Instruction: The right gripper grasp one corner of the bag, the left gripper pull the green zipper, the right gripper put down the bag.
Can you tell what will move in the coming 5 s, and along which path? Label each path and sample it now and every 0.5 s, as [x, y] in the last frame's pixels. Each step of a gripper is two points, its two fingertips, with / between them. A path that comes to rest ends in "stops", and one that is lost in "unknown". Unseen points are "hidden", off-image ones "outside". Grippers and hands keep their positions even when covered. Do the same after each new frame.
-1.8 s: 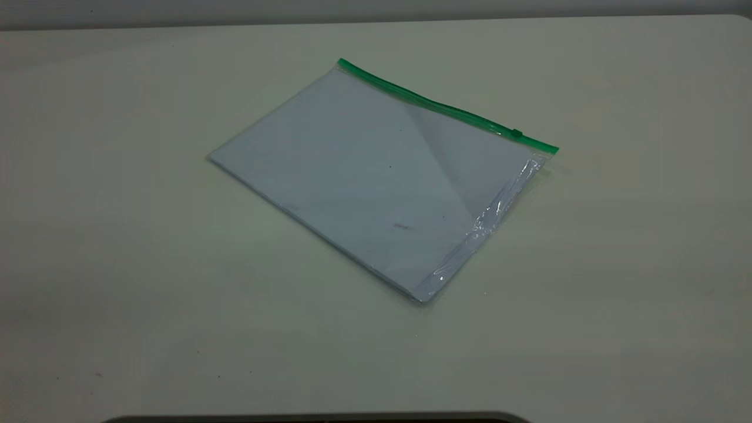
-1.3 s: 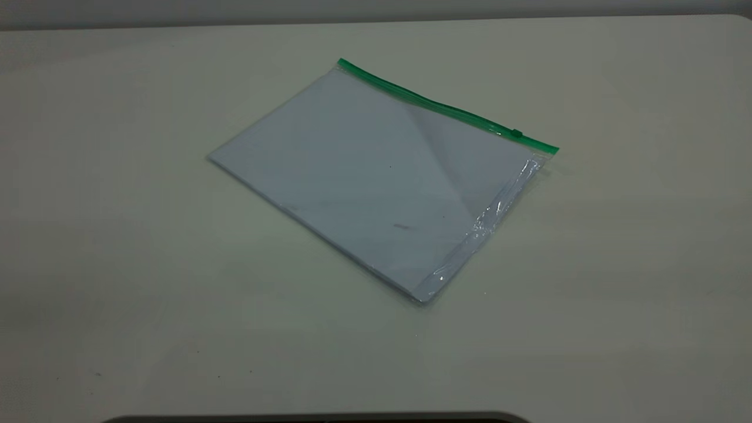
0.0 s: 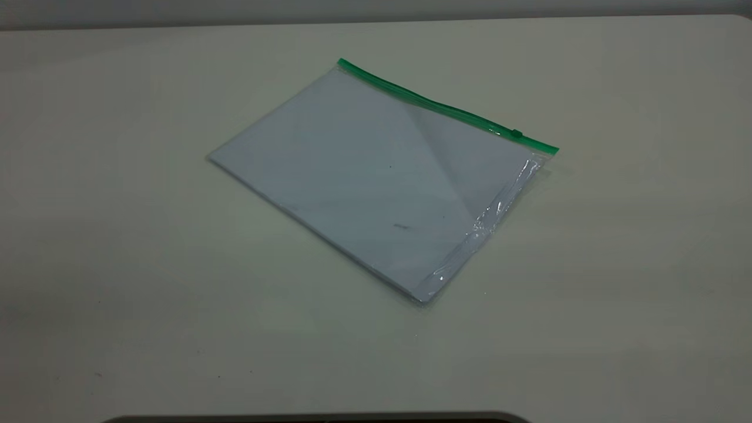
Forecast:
clear document bag with green zipper: [384, 174] [384, 174] [384, 174] [384, 174] [384, 174] [384, 174] [384, 174] [383, 173] [373, 173] [356, 174] [306, 187]
robot's left gripper: outside outside outside outside outside outside outside outside outside outside [200, 19]/[234, 34]
robot's right gripper: outside outside outside [604, 94]/[645, 103] [540, 126]/[567, 139] [545, 153]/[567, 165] [523, 147]/[541, 162] [488, 162]/[506, 172] [498, 159]/[502, 162] [465, 152]/[466, 153] [393, 149]/[394, 149]

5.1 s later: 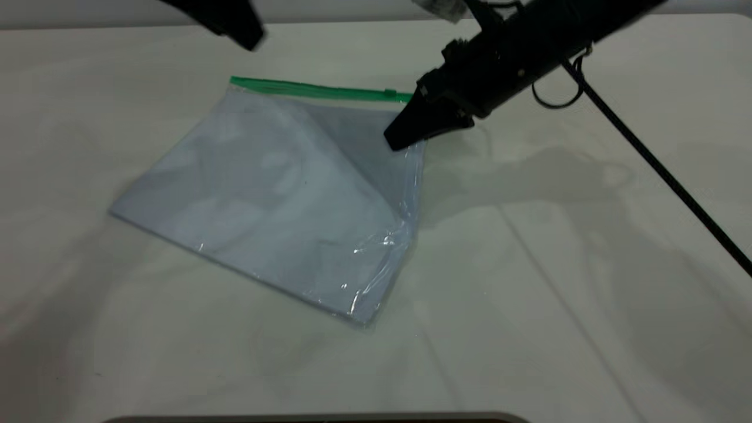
clear document bag with green zipper: [298, 189] [315, 187] [315, 188] [311, 192] [304, 195] [301, 196] [302, 194] [304, 193] [304, 193] [305, 192] [325, 185]
robot's left gripper: [227, 19]/[258, 35] [348, 18]/[366, 39] [404, 62]/[418, 86] [406, 66]/[422, 89] [412, 75]/[426, 95] [404, 84]/[417, 102] [404, 82]/[413, 96] [404, 84]/[409, 92] [401, 81]/[406, 89] [403, 84]/[405, 87] [402, 75]/[403, 78]
robot's right gripper: [392, 142]/[394, 142] [410, 135]/[411, 135] [408, 137]/[409, 137] [405, 140]/[406, 139] [397, 139]/[398, 138] [396, 139]/[397, 138] [398, 135]/[399, 134] [402, 132]/[403, 132] [404, 131]/[405, 131] [404, 130]/[405, 130] [424, 114]/[426, 114]

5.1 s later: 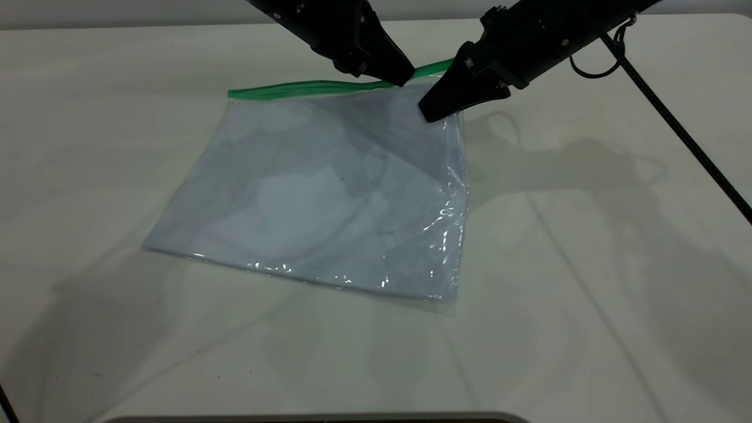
clear document bag with green zipper: [329, 183] [332, 175] [327, 171] [323, 167] [326, 162] [331, 161] [334, 160] [368, 172] [367, 179] stops
robot's left gripper: [401, 73]/[402, 76] [373, 65]/[374, 68] [319, 65]/[320, 67] [275, 59]/[277, 61] [230, 55]/[232, 57] [205, 53]/[206, 55] [200, 51]/[202, 53] [199, 28]/[210, 39] outside outside outside
robot's right gripper: [428, 112]/[430, 112] [433, 101]/[435, 101] [434, 96]/[435, 96] [436, 94]/[438, 93] [446, 94]/[448, 93] [452, 93]/[454, 93] [454, 93]/[456, 92] [463, 93]/[471, 91] [500, 3]/outside outside outside

